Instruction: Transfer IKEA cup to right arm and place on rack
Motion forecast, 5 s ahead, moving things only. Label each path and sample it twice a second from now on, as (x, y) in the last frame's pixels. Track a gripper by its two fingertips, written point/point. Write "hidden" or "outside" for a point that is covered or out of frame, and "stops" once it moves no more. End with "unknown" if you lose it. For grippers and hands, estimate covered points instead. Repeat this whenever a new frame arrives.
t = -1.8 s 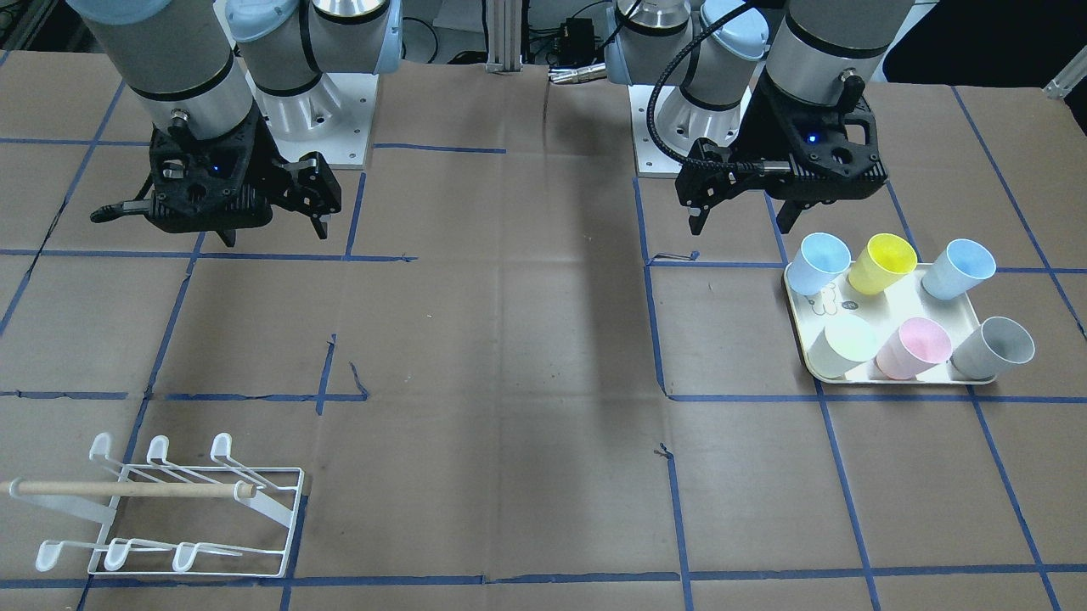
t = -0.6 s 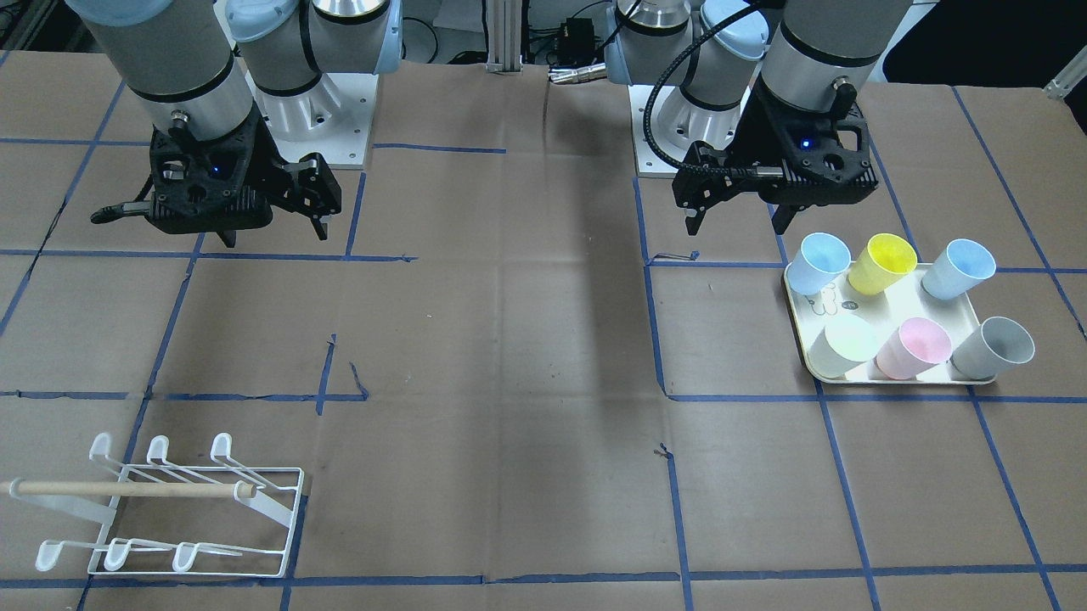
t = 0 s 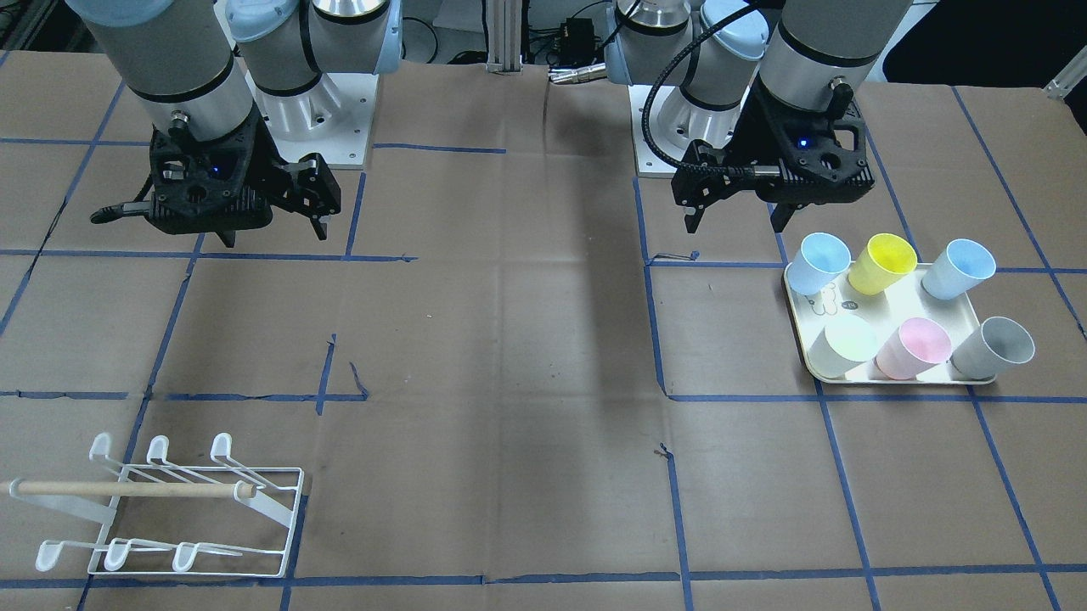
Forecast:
white plastic cup: (839, 348) (839, 348) (839, 348) (839, 348) (839, 348) (839, 348) (839, 348) (849, 345) (891, 333) (934, 321) (923, 355)
robot's left gripper: (771, 228)/(694, 229) (782, 229)/(706, 227) (881, 241)/(810, 241) (896, 273)/(829, 272) (862, 315)/(802, 315) (850, 334)/(794, 334) (850, 337)/(798, 337) (838, 339)/(826, 339) (852, 334)/(850, 334) (910, 309)/(909, 309) (918, 318)/(916, 318)
robot's right gripper: (321, 233)/(238, 240) (321, 233)/(239, 240) (321, 234)/(239, 241) (322, 240)/(240, 247) (321, 243)/(239, 250) (320, 244)/(238, 251) (321, 245)/(240, 252) (327, 263)/(247, 263) (361, 304)/(292, 297) (398, 326)/(353, 317) (405, 309)/(388, 308)

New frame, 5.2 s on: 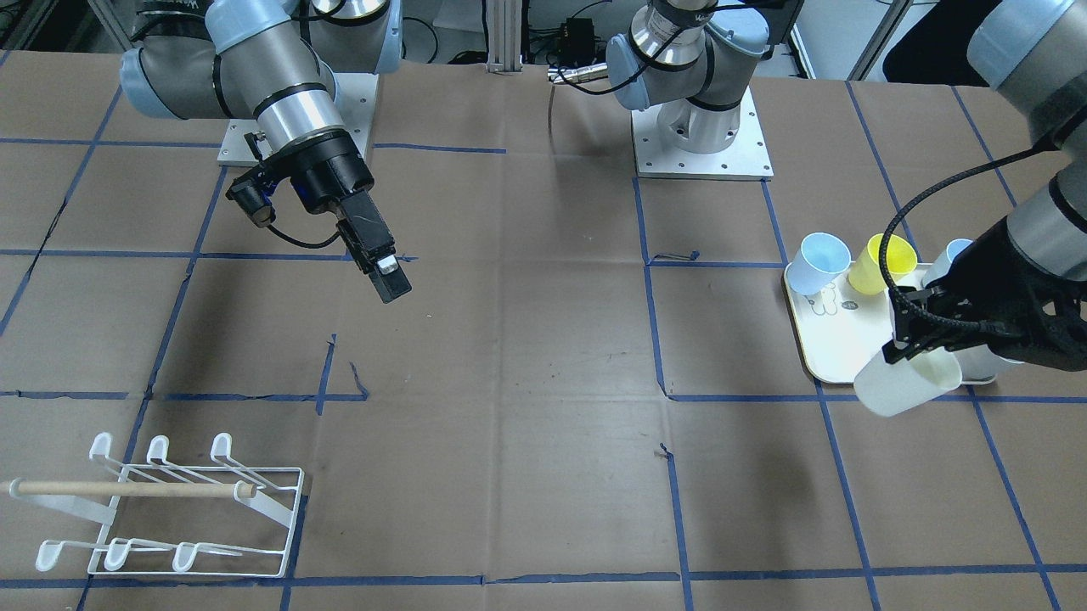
white plastic cup: (907, 380) (810, 415) (713, 451) (634, 430) (565, 390) (549, 380) (534, 371) (521, 363) stops
robot's left gripper: (892, 353)/(891, 352) (823, 417)/(821, 416) (713, 420)/(712, 418) (602, 384)/(601, 382) (562, 346)/(562, 344) (529, 328)/(528, 326) (528, 326)/(527, 324) (528, 327)/(527, 325) (528, 327)/(527, 325) (528, 326)/(527, 325) (533, 336)/(524, 315)
robot's right gripper: (402, 296)/(393, 300) (402, 296)/(396, 300) (418, 310)/(410, 310) (430, 321)/(424, 322) (464, 346)/(461, 343) (493, 353)/(486, 355) (501, 359)/(493, 360) (517, 368)/(506, 369) (520, 375)/(509, 374) stops

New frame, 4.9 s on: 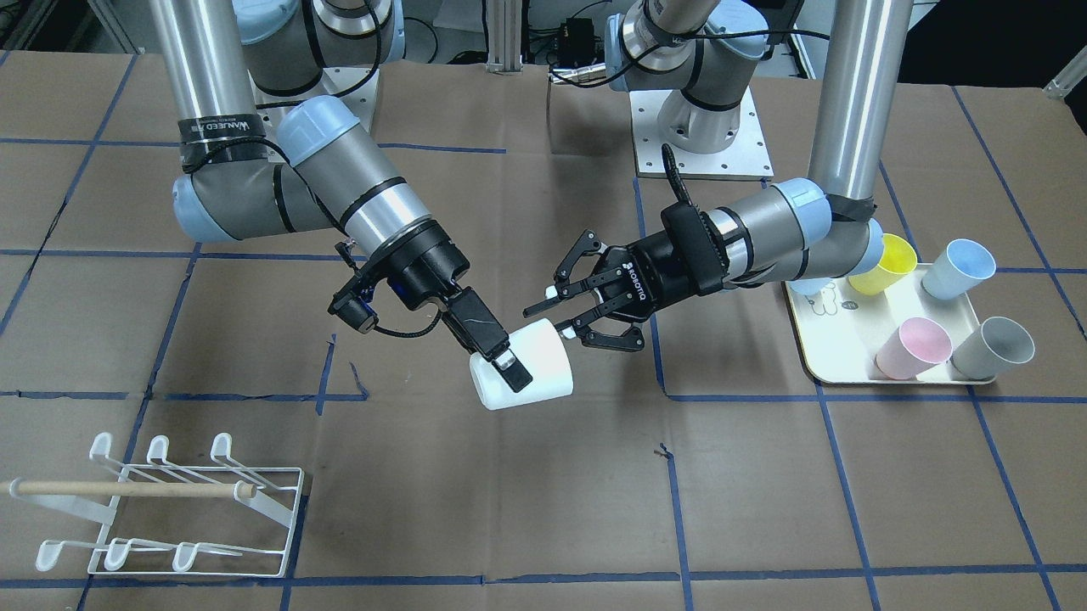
white plastic cup: (521, 365) (515, 369) (477, 386) (367, 433) (250, 474) (162, 520) (140, 560) (151, 578) (175, 573) (200, 569) (200, 564)
robot's left gripper: (531, 333)/(525, 318) (566, 364)/(531, 292) (662, 387)/(620, 311) (720, 453)/(666, 378) (750, 558)/(675, 512) (748, 476)/(669, 469) (756, 326)/(678, 327) (782, 267)/(700, 266) (806, 259)/(725, 255) (872, 232)/(802, 229) (883, 205)/(821, 201)
robot's right gripper: (523, 382)/(514, 381) (523, 382)/(514, 380) (494, 398)/(486, 398) (380, 442)/(359, 453) (277, 472)/(220, 494) (188, 533)/(110, 555) (164, 587)/(87, 608) (186, 582)/(114, 602) (204, 571)/(136, 590) (217, 562)/(132, 585) (226, 557)/(136, 582)

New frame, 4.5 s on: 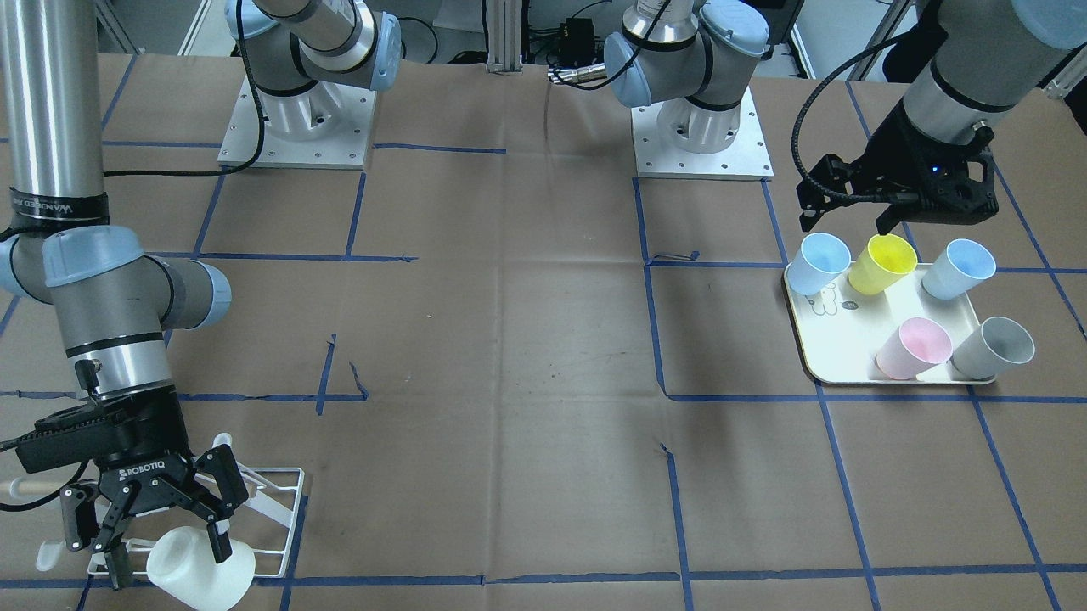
light blue plastic cup: (817, 263) (817, 263) (817, 263) (817, 263) (817, 263) (817, 263) (821, 266) (861, 260) (910, 259) (945, 320) (878, 387)
robot's left gripper: (873, 230)/(804, 228) (883, 204)/(822, 200) (864, 207)/(806, 204) (839, 234)/(785, 232) (821, 254)/(769, 253) (814, 256)/(779, 255) (807, 256)/(806, 256) (828, 248)/(827, 248) (897, 239)/(896, 239) (929, 295)/(928, 294) (877, 357)/(875, 356)
robot's right gripper: (218, 561)/(132, 585) (226, 557)/(136, 582) (219, 543)/(125, 569) (289, 506)/(196, 539) (385, 462)/(317, 487) (451, 415)/(421, 427) (463, 391)/(449, 402) (465, 396)/(451, 406) (466, 396)/(452, 406) (475, 392)/(463, 400) (481, 387)/(470, 394)

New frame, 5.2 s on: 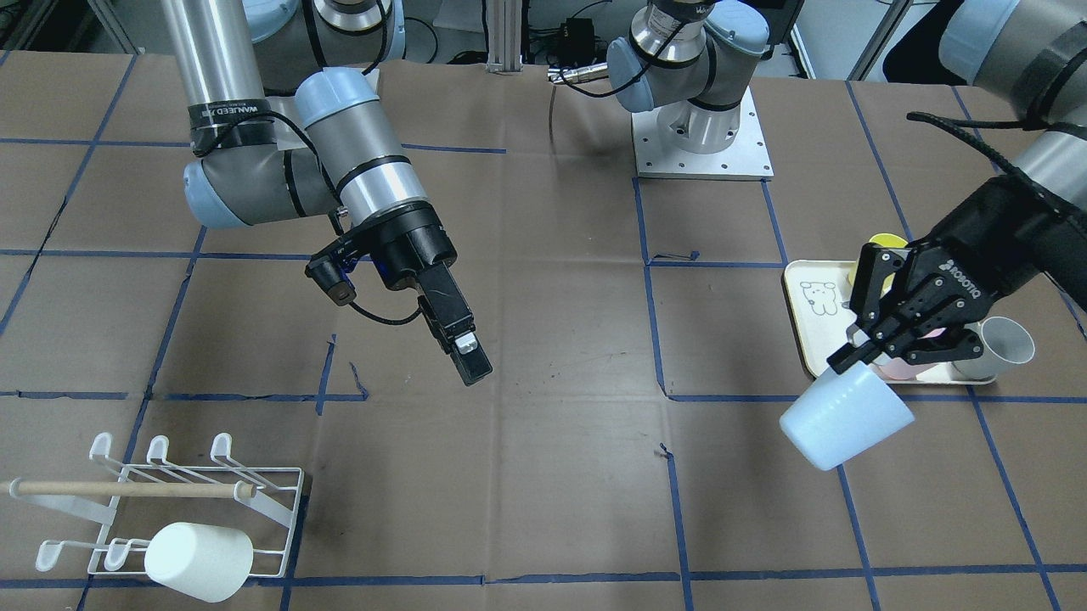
light blue plastic cup: (846, 417) (717, 431) (646, 405) (583, 374) (556, 360) (552, 357) stops
robot's left gripper: (835, 373)/(834, 371) (710, 388)/(709, 386) (604, 365)/(603, 363) (570, 335)/(569, 333) (550, 318)/(549, 317) stops
robot's right gripper: (479, 373)/(474, 378) (469, 310)/(468, 322) (466, 312)/(466, 322) (465, 324)/(465, 332) (472, 351)/(471, 355) (480, 355)/(478, 359) (506, 364)/(500, 366) (524, 362)/(515, 366) (540, 360)/(529, 364) stops

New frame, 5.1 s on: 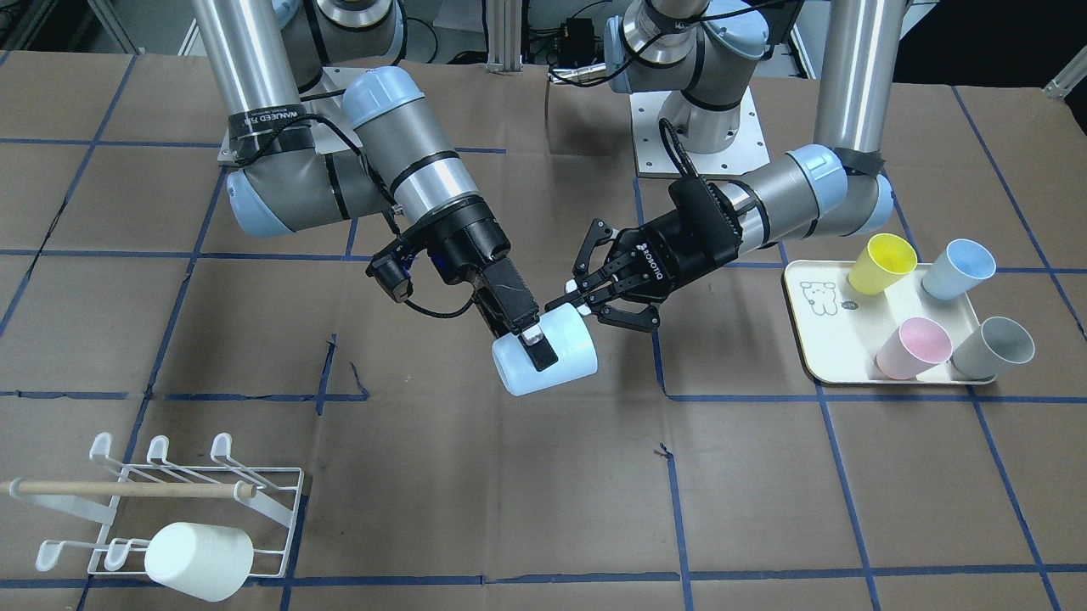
light blue plastic cup: (545, 351) (547, 351) (545, 350) (543, 349) (500, 364) (373, 414) (241, 452) (106, 483) (48, 510) (32, 534) (17, 555)
robot's left gripper: (547, 315)/(546, 314) (547, 315)/(546, 313) (552, 322)/(544, 307) (571, 337)/(542, 284) (656, 352)/(611, 276) (713, 382)/(663, 306) (744, 476)/(675, 429) (745, 432)/(669, 420) (752, 294)/(676, 289) (771, 248)/(693, 246) (776, 247)/(696, 245)
robot's right gripper: (545, 362)/(533, 367) (548, 368)/(538, 372) (550, 367)/(539, 371) (551, 366)/(540, 370) (512, 384)/(502, 389) (380, 437)/(359, 449) (260, 470)/(198, 489) (69, 517)/outside (15, 564)/outside (9, 576)/outside (29, 578)/outside

